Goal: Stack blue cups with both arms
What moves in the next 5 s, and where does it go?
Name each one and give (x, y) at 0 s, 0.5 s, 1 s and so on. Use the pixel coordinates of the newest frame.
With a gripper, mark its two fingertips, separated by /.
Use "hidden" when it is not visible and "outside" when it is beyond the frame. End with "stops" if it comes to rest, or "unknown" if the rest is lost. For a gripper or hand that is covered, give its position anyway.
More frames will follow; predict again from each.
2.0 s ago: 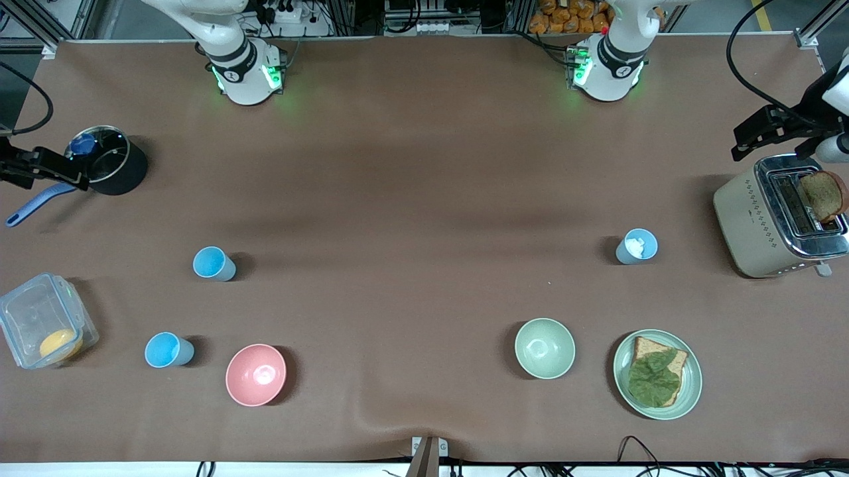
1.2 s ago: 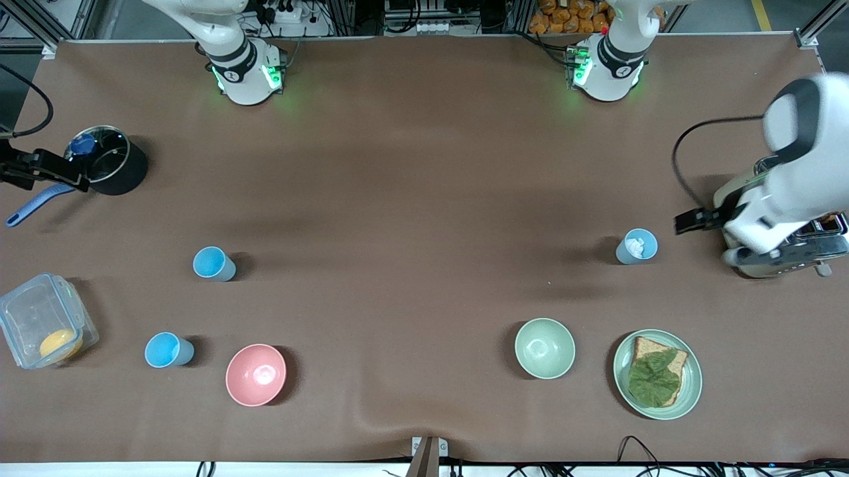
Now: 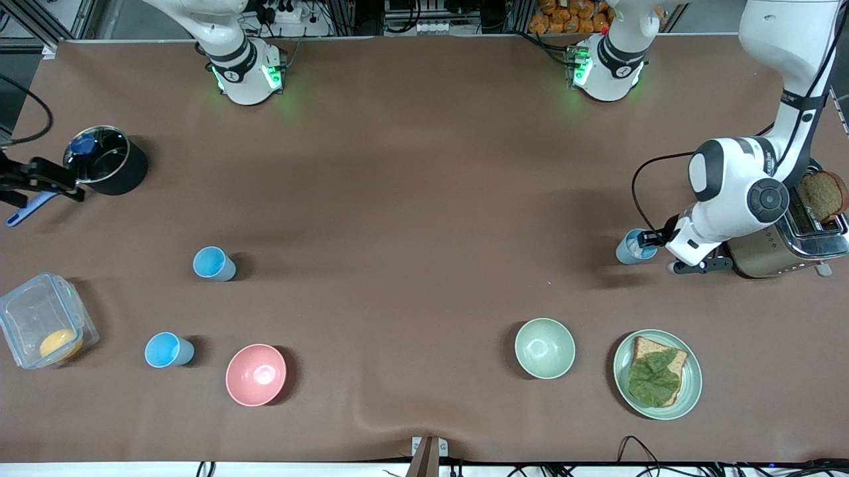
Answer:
blue cup with white contents: (637, 246) (614, 253) (510, 243) (427, 229) stops
empty blue cup: (214, 264) (214, 264) (214, 264) (214, 264) (214, 264) (215, 264) (214, 262) (214, 261) (266, 243) (317, 233) (364, 226)
robot's left gripper: (641, 244)/(660, 242) (633, 256)/(634, 255) (519, 239)/(520, 239) (441, 223)/(442, 223) (430, 226)/(438, 224) (448, 244)/(483, 233) (576, 244)/(625, 235) (677, 223)/(730, 217) (700, 205)/(756, 198) (710, 198)/(767, 191) (702, 196)/(757, 190)
robot's right gripper: (30, 203)/(83, 198) (62, 214)/(114, 206) (130, 233)/(173, 222) (158, 254)/(197, 244) (166, 265)/(203, 256) (176, 265)/(212, 257) (186, 264)/(212, 258) (198, 262)/(199, 261) (234, 248)/(235, 248) (334, 214)/(335, 214) (388, 212)/(389, 212)

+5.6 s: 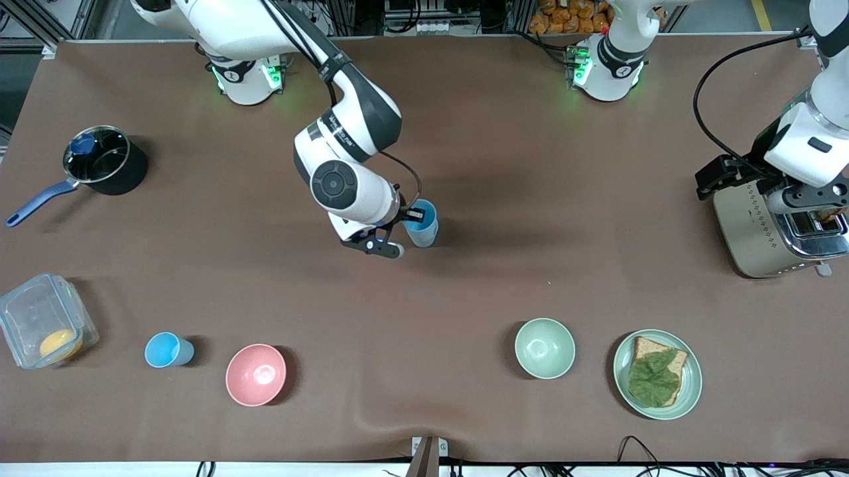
robot's left gripper: (702, 196)/(756, 190) (703, 196)/(757, 190) (701, 197)/(755, 191) (692, 197)/(746, 192) (690, 197)/(744, 192) (688, 197)/(741, 193) (687, 198)/(740, 194) (688, 198)/(741, 193) (685, 195)/(737, 190) (698, 182)/(752, 177) (702, 181)/(756, 176)
robot's right gripper: (407, 214)/(408, 214) (415, 208)/(416, 209) (413, 210)/(415, 211) (410, 213)/(412, 213) (409, 212)/(411, 212) (389, 220)/(411, 227) (302, 241)/(341, 247) (187, 232)/(230, 231) (99, 178)/(148, 175) (66, 170)/(119, 166) (58, 166)/(112, 162)

